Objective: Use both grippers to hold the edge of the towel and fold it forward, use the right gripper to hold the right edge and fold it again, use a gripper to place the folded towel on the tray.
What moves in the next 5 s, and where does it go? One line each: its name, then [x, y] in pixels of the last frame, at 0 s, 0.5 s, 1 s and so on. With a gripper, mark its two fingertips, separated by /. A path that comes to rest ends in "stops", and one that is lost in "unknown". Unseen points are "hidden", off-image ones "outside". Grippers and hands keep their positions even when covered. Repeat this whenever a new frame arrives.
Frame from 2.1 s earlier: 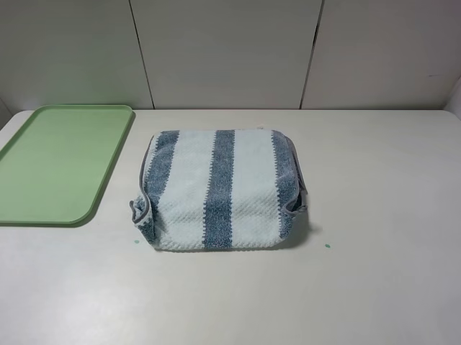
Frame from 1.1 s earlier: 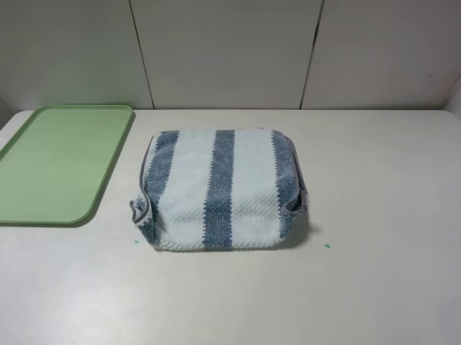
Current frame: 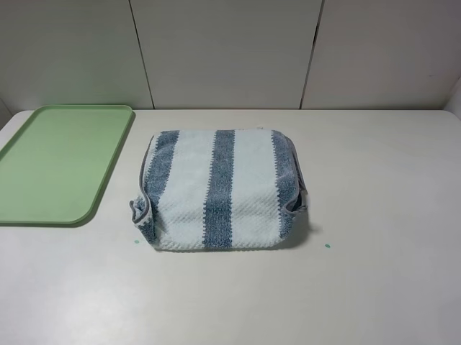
left gripper: outside outside outside outside outside [73, 114]/[79, 179] [88, 130]/[77, 188] [113, 157]/[74, 205] [131, 175]/[85, 216] [162, 200]/[115, 230] [168, 208]/[122, 235]
right gripper: outside outside outside [401, 176]/[460, 119] [376, 196]/[421, 140] [350, 217]/[380, 161] [341, 218]/[360, 161] [346, 203]/[357, 142] [339, 215]/[347, 158] stops

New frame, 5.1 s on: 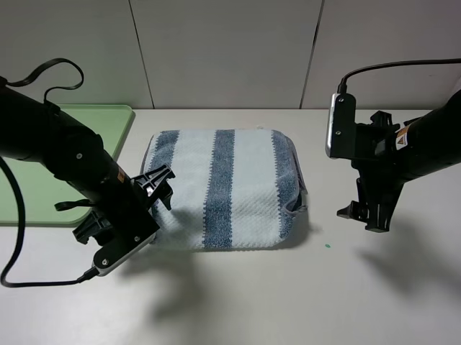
left gripper: [169, 210]/[123, 236] [169, 210]/[123, 236] [169, 210]/[123, 236] [169, 210]/[123, 236] [168, 211]/[125, 236] [166, 212]/[126, 235] [152, 218]/[138, 227] [145, 219]/[142, 221] [145, 217]/[141, 220] [142, 205]/[138, 208] [134, 196]/[130, 199]
right gripper: [336, 213]/[343, 157] [351, 215]/[335, 162] [345, 214]/[314, 168] [318, 240]/[276, 200] [316, 243]/[275, 205] [316, 245]/[275, 208] [304, 233]/[285, 217] [296, 217]/[292, 213] [296, 215]/[293, 212] [299, 205]/[296, 201] [306, 196]/[303, 192]

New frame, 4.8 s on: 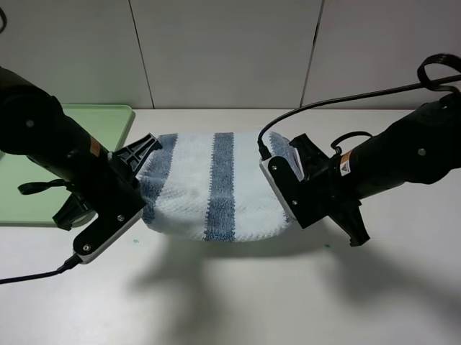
blue and white striped towel: [221, 187] [221, 190] [221, 194] [222, 200] [224, 196] [223, 189] [219, 185] [213, 174] [218, 185] [216, 183] [210, 180]
left gripper: [137, 198]/[133, 201] [126, 194]/[123, 197] [114, 192]/[111, 196] [116, 193]/[113, 197] [127, 182]/[126, 185] [128, 168]/[127, 172] [121, 153]/[121, 157] [114, 138]/[115, 142] [131, 157]/[133, 160] [131, 155]/[133, 159] [127, 149]/[128, 152]
right gripper: [303, 197]/[300, 193] [311, 194]/[309, 191] [318, 198]/[316, 194] [315, 199]/[313, 195] [309, 187]/[307, 183] [306, 170]/[306, 167] [310, 160]/[310, 156] [306, 155]/[307, 151] [301, 151]/[302, 148] [297, 148]/[298, 144] [292, 153]/[294, 149]

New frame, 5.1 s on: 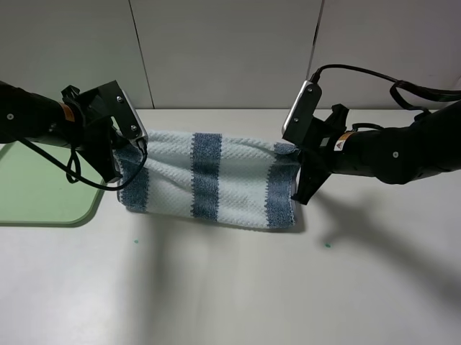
left gripper: [125, 147]/[127, 151] [122, 135]/[132, 151] [119, 125]/[136, 151] [118, 121]/[138, 148] [116, 112]/[137, 140] [109, 98]/[136, 133] [105, 90]/[135, 129] [53, 72]/[97, 119] [0, 54]/[58, 110] outside outside
right gripper: [291, 154]/[292, 150] [290, 163]/[294, 150] [290, 169]/[295, 148] [293, 162]/[296, 142] [290, 163]/[294, 143] [280, 162]/[283, 142] [273, 165]/[274, 146] stops

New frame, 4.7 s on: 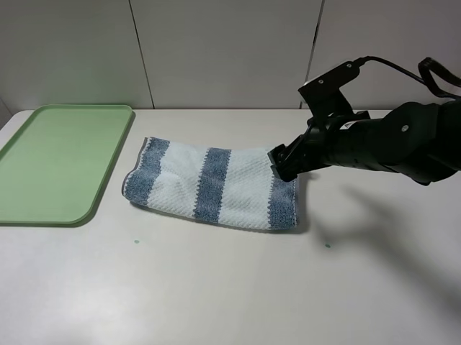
right gripper: [272, 167]/[274, 149] [272, 166]/[275, 148] [272, 164]/[275, 146] [274, 159]/[277, 141] [277, 148]/[281, 133] [280, 156]/[285, 137] [283, 163]/[290, 142] [284, 175]/[292, 152] [276, 194]/[285, 171] [264, 190]/[278, 175] [258, 185]/[274, 177]

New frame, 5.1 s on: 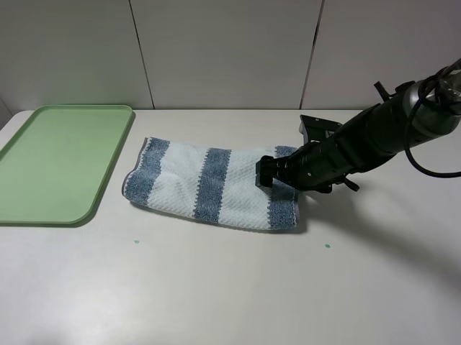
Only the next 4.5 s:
blue and white striped towel: [212, 184] [212, 185] [212, 186] [221, 190] [229, 194] [240, 197] [258, 194] [280, 192] [309, 194] [340, 198]
right gripper: [257, 185]/[274, 177] [268, 190]/[272, 183] [270, 192]/[273, 187] [279, 193]/[282, 188] [288, 194]/[290, 189] [298, 193]/[300, 188] [314, 183]/[317, 178] [331, 174]/[334, 169] [357, 168]/[359, 163] [385, 162]/[387, 156]

